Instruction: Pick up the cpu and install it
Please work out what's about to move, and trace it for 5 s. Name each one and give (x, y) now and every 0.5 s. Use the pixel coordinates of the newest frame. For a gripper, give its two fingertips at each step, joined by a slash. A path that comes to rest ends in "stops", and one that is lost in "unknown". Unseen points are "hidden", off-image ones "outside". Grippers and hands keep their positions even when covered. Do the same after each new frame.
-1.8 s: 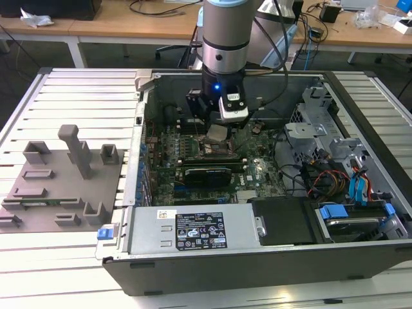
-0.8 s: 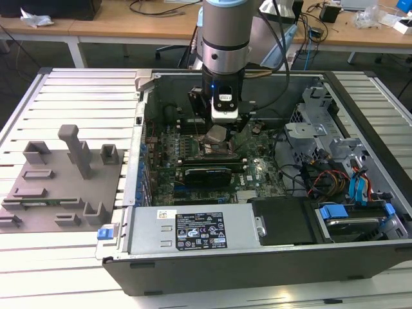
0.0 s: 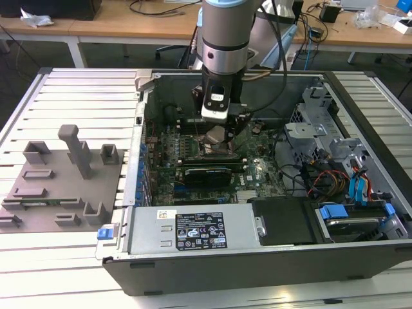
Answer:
gripper: (226, 142)/(211, 132) (226, 143)/(212, 132) (225, 143)/(213, 132) (224, 144)/(214, 132) (223, 145)/(214, 132) (222, 146)/(215, 132) stops

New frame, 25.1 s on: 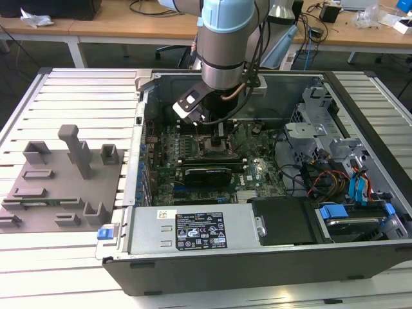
gripper: (215, 145)/(215, 145) (215, 146)/(215, 145) (215, 146)/(215, 146) (215, 145)/(215, 145) (216, 141)/(216, 141) (216, 136)/(216, 136) (217, 131)/(217, 131) stops

